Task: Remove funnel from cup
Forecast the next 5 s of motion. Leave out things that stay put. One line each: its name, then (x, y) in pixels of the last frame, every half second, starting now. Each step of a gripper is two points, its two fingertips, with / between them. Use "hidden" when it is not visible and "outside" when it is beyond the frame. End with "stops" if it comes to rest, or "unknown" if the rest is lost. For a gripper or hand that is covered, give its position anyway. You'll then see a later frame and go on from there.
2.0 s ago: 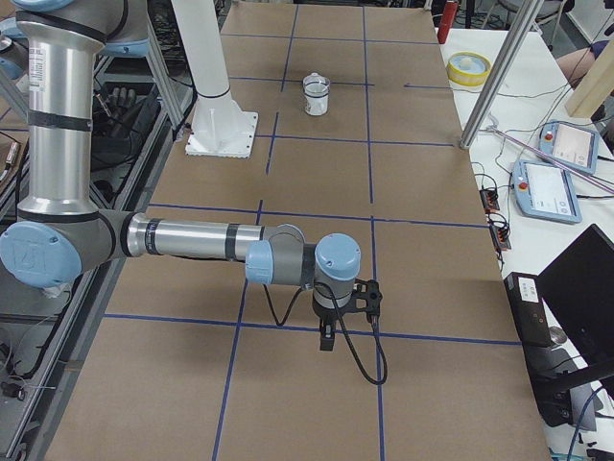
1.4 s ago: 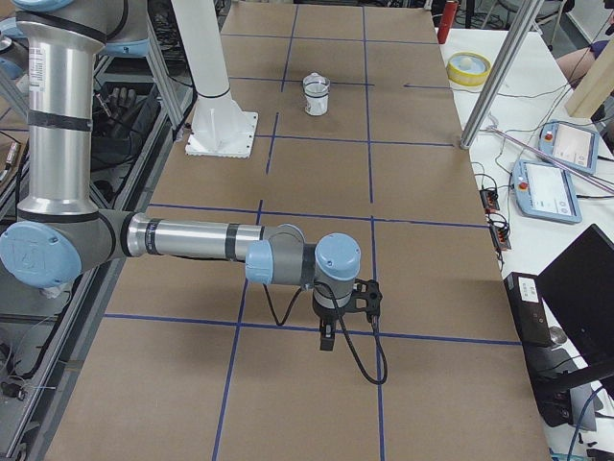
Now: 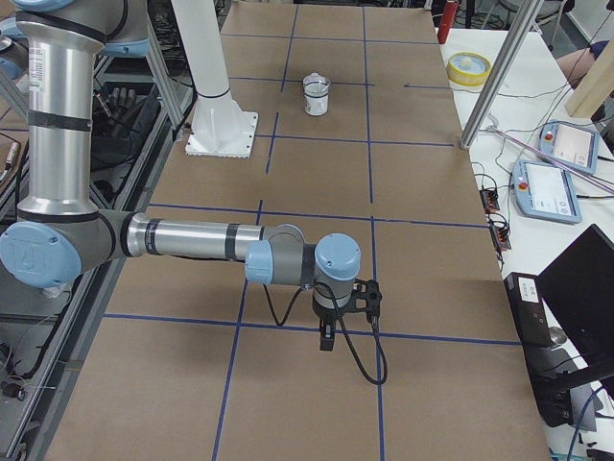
clear glass funnel: (317, 88) (317, 88) (317, 88) (317, 88) (317, 88) (317, 88) (317, 88) (317, 88) (317, 88) (320, 80) (329, 71)
robot's left gripper: (348, 4)/(352, 10) (346, 35)/(357, 40) (332, 61)/(346, 69) (323, 79)/(336, 88) (316, 87)/(329, 96) (317, 90)/(326, 97) (318, 91)/(327, 97) (319, 93)/(326, 98) (320, 95)/(324, 98) (326, 92)/(327, 92) (339, 74)/(340, 74)

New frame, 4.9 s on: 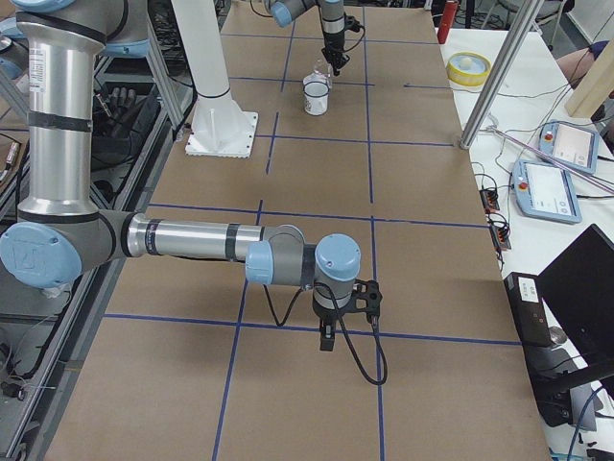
clear glass funnel: (323, 71) (348, 72) (372, 73) (378, 80) (381, 88) (384, 95) stops
robot's left gripper: (335, 78)/(336, 79) (358, 65)/(359, 65) (381, 68)/(381, 68) (399, 75)/(399, 75) (397, 79)/(398, 79) (391, 89)/(391, 88) (389, 93)/(390, 92) (389, 93)/(390, 92) (383, 94)/(393, 88) (365, 81)/(376, 83) (344, 57)/(355, 65)

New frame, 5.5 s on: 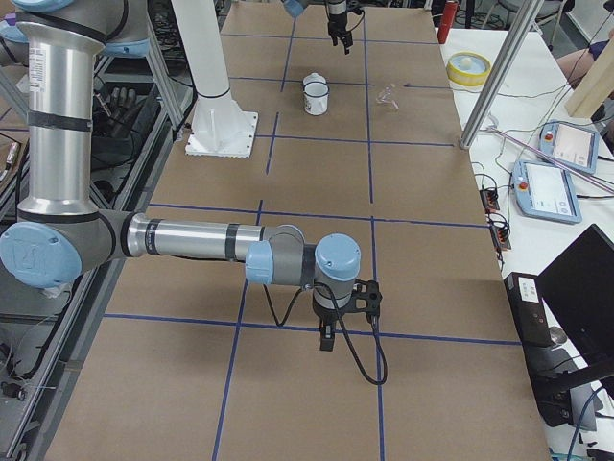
robot's left gripper: (323, 57)/(335, 64) (313, 70)/(324, 77) (308, 75)/(318, 82) (310, 79)/(315, 82) (311, 70)/(315, 73) (312, 65)/(317, 68) (315, 72)/(320, 76) (314, 78)/(319, 81) (312, 80)/(317, 84) stops

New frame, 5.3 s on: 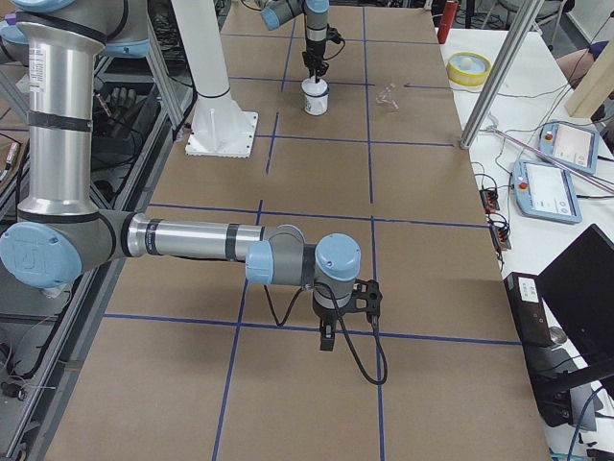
robot's left gripper: (311, 83)/(316, 86) (312, 84)/(317, 88) (310, 81)/(320, 89) (323, 67)/(333, 77) (349, 29)/(353, 39) outside/(353, 2) outside outside stops

